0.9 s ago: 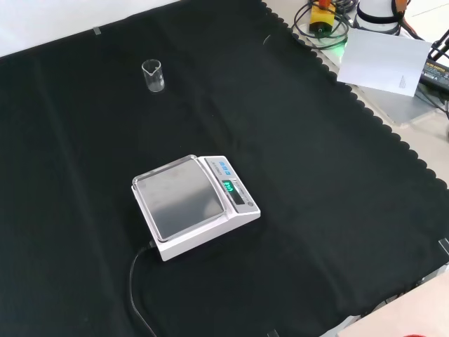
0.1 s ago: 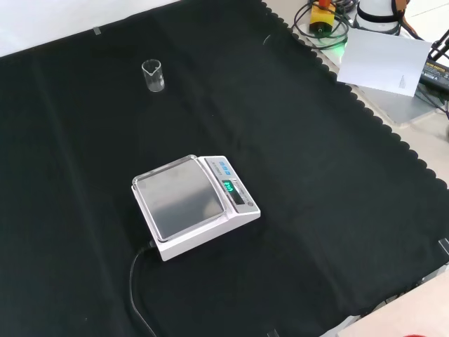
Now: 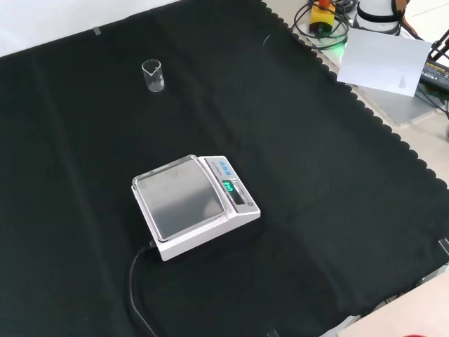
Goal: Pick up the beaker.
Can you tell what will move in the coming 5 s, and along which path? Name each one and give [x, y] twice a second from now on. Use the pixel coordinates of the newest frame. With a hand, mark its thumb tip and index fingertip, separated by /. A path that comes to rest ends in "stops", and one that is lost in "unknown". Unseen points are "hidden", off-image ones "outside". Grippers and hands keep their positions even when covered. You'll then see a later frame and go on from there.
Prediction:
white robot hand: outside outside outside [195, 15]/[157, 8] [186, 21]/[149, 15] [173, 33]/[138, 28] [163, 45]/[130, 42] [156, 49]/[122, 45] [164, 56]/[125, 52] [173, 66]/[127, 62] [175, 72]/[132, 69]

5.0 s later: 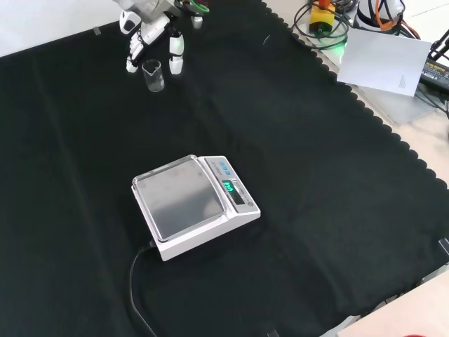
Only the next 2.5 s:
small glass beaker: [153, 76] [153, 76] [152, 76] [151, 72] [148, 61] [144, 50]
white robot hand: [175, 72]/[132, 69] [171, 74]/[135, 74] [166, 77]/[138, 78] [162, 75]/[139, 77] [160, 64]/[135, 66] [157, 54]/[131, 55]

